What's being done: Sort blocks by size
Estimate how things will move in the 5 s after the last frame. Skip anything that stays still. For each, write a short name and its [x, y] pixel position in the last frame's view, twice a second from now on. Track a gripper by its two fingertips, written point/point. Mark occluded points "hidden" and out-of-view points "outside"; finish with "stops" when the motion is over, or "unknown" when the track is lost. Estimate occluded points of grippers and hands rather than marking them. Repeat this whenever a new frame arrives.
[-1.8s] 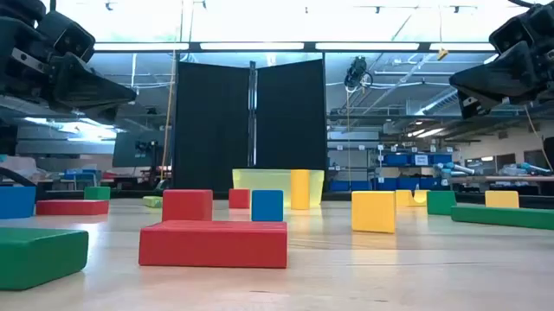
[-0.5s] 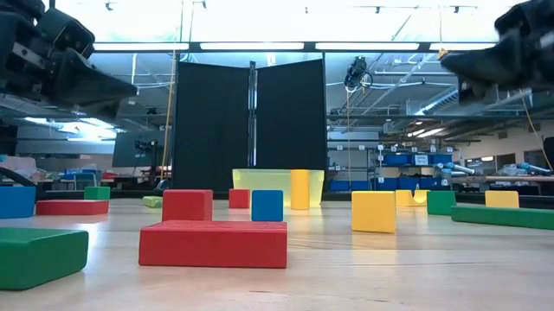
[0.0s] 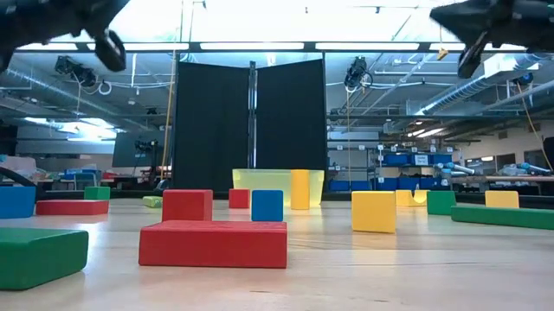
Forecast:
small yellow block: [502, 200] [502, 200] [502, 200] [502, 200] [487, 194] [415, 161] [342, 128] hidden hidden hidden hidden
robot's left gripper: outside [189, 16]/[189, 13] [197, 71]/[198, 56] [198, 67]/[200, 50] [198, 66]/[200, 49] [199, 65]/[199, 45] [204, 83]/[206, 64] [203, 97]/[208, 80] [176, 131]/[178, 132] [174, 166]/[157, 173] [162, 197]/[142, 203]
robot's right gripper: [426, 16]/[425, 20] [403, 54]/[402, 58] [466, 142]/[465, 142] [497, 180]/[488, 171] [498, 220]/[494, 211] [493, 213]/[492, 208] [323, 122]/[330, 123] [284, 147]/[295, 149] [269, 94]/[283, 105] [280, 40]/[285, 57] [285, 19]/[288, 38]

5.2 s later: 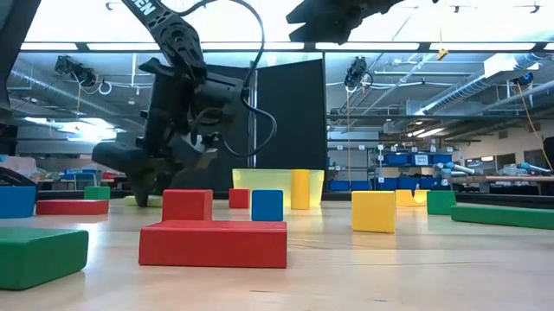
light green flat block: [147, 201] [147, 201] [140, 145] [54, 63] hidden hidden hidden hidden hidden hidden hidden
small red block: hidden hidden hidden hidden hidden hidden hidden [324, 133] [295, 162] hidden hidden
robot's left gripper: [160, 205]/[140, 211] [153, 208]/[144, 210] [165, 153]/[157, 153] outside outside outside outside [210, 57]/[212, 51] [216, 103]/[219, 101] [133, 161]/[118, 163] [95, 201]/[69, 208]
robot's right gripper: [286, 21]/[290, 38] [317, 20]/[319, 34] [363, 97]/[370, 102] [364, 124]/[375, 127] [362, 156]/[377, 157] [369, 207]/[388, 200] [366, 208]/[375, 205] [312, 133]/[321, 136] [280, 134]/[296, 139] [283, 75]/[297, 88] [309, 26]/[321, 43]

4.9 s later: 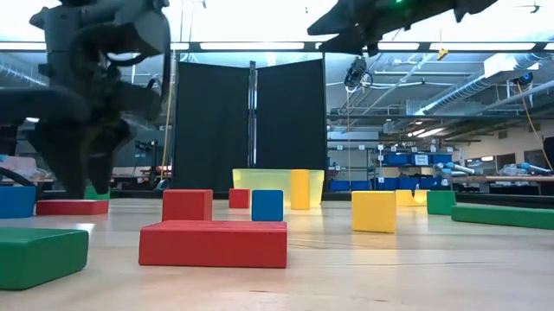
red flat block: [72, 207] [72, 207] [111, 168] hidden hidden hidden hidden hidden hidden hidden hidden
tall yellow block: [299, 189] [299, 189] [299, 189] [299, 189] [299, 189] [299, 189] [292, 163] [258, 108] [212, 49] hidden hidden
robot's left gripper: [102, 195]/[77, 200] [88, 213]/[72, 218] [125, 170]/[112, 171] outside outside outside outside outside outside [116, 2]/outside [111, 12]/outside
robot's right gripper: [307, 33]/[319, 49] outside/[329, 22] [314, 42]/[323, 62] [308, 104]/[323, 113] [293, 171]/[316, 169] [284, 191]/[312, 189] [288, 188]/[298, 187] [245, 85]/[252, 94] [144, 3]/[152, 22] outside outside

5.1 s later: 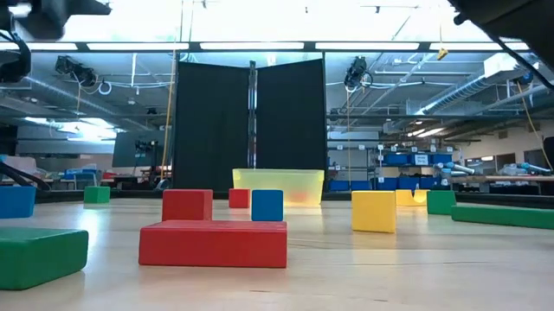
blue block: [15, 202] [15, 202] [15, 202] [15, 202] [15, 202] [15, 202] [15, 202] [30, 197] [69, 184] [229, 133] [269, 160]
robot's left gripper: [111, 12]/outside [113, 9]/outside [112, 39]/[113, 23] [92, 55]/[94, 28] [69, 150]/[82, 141] [48, 166]/[57, 160] [30, 186]/[34, 179] [5, 208]/[3, 206] [46, 202]/[49, 200] [243, 121]/[251, 116] [266, 159]/[279, 151]
robot's right gripper: outside outside [300, 60]/[300, 60] [328, 56]/[329, 57] [346, 10]/[346, 13] outside/[357, 0] outside/[357, 1] outside/[357, 3] [357, 0]/[358, 2] [359, 5]/[359, 7] [376, 58]/[381, 63]

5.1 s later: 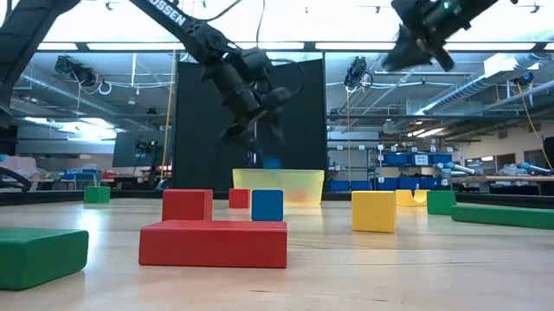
dark purple block: [414, 196] [414, 196] [405, 192] [394, 187] [386, 184] hidden hidden hidden hidden hidden hidden
robot's left gripper: [266, 156]/[284, 145] [262, 95]/[279, 75] [237, 46]/[249, 27] [225, 11]/outside [187, 19]/outside [186, 19]/outside outside outside outside [151, 58]/[160, 42] [140, 112]/[141, 108]
robot's right gripper: [382, 69]/[388, 74] [397, 151]/[414, 154] [390, 185]/[410, 186] [397, 207]/[406, 207] [357, 158]/[361, 160] [284, 86]/[285, 93] outside/[137, 10] outside outside outside/[111, 5] [262, 38]/[270, 57]

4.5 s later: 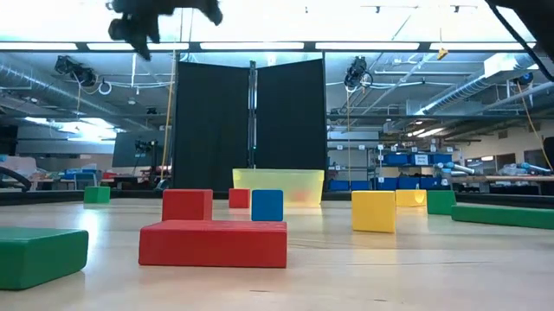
green cube: [97, 195] [97, 195] [97, 195] [97, 195] [97, 195] [97, 195] [97, 195] [97, 195] [101, 195] [105, 195] [191, 148]
robot's left gripper: [148, 62]/[157, 48] [138, 117]/[139, 113] [107, 161]/[121, 160] [98, 179]/[126, 176] [89, 182]/[117, 181] [91, 182]/[120, 183] [92, 186]/[119, 188] [81, 199]/[106, 201] [92, 202]/[114, 203] [99, 201]/[112, 202] [194, 145]/[204, 140]
robot's right gripper: outside/[126, 7] [272, 38]/[279, 57] [341, 40]/[344, 58] [341, 40]/[345, 58] [341, 39]/[345, 58] [338, 38]/[343, 56] stops

